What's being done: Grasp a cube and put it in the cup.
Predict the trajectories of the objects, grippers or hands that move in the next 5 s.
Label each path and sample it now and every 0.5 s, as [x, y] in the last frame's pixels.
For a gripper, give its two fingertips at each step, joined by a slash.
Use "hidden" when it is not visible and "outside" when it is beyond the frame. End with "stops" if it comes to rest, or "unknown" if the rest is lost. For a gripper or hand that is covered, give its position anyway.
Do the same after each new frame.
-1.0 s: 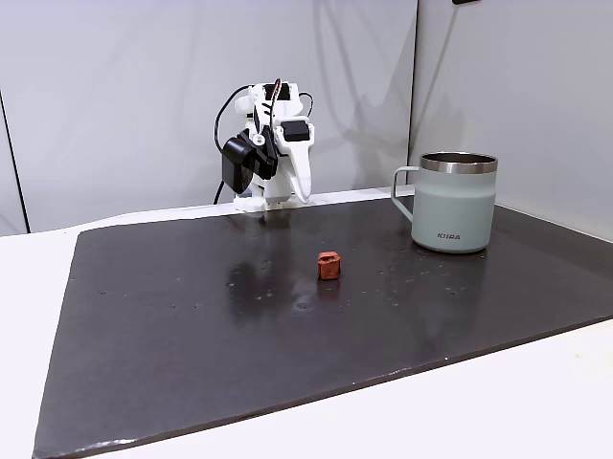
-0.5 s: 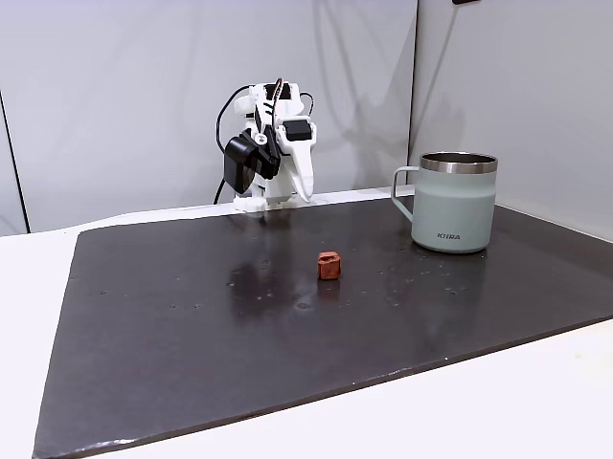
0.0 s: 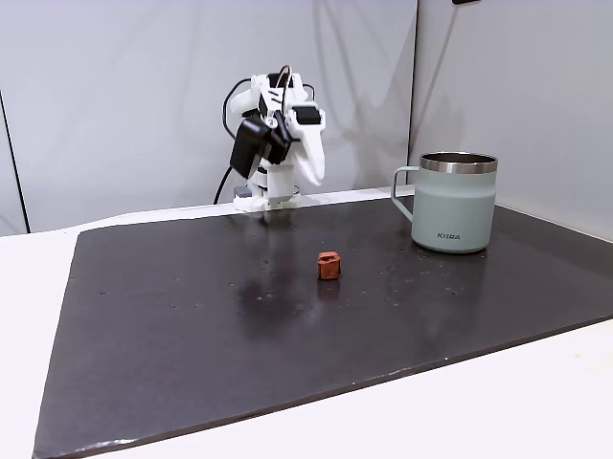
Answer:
white robot gripper: [320, 184]/[317, 186] [319, 144]/[316, 147] [313, 145]/[310, 146] [315, 171]/[312, 173] [322, 187]/[318, 188] [327, 184]/[317, 187] [328, 198]/[314, 197] [324, 236]/[312, 227] [329, 270]/[315, 254] [337, 279]/[321, 262] [329, 274]/[319, 261]

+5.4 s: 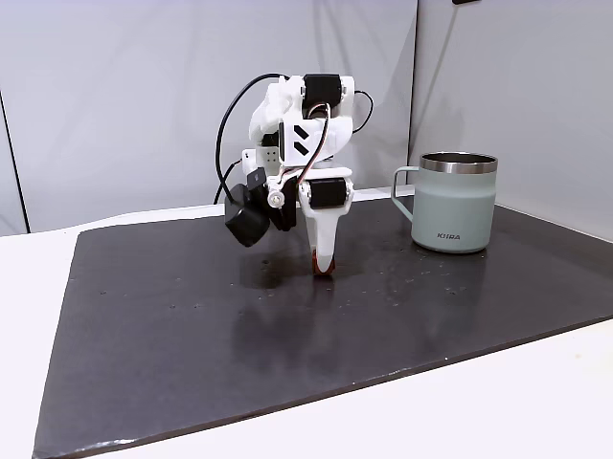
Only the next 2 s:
small red cube: [324, 262] [341, 176] [347, 134] [416, 137] [451, 142]
white robot gripper: [323, 271]/[317, 260] [342, 183]/[336, 179] [349, 137]/[341, 138] [424, 139]/[409, 142] [463, 143]/[445, 146]

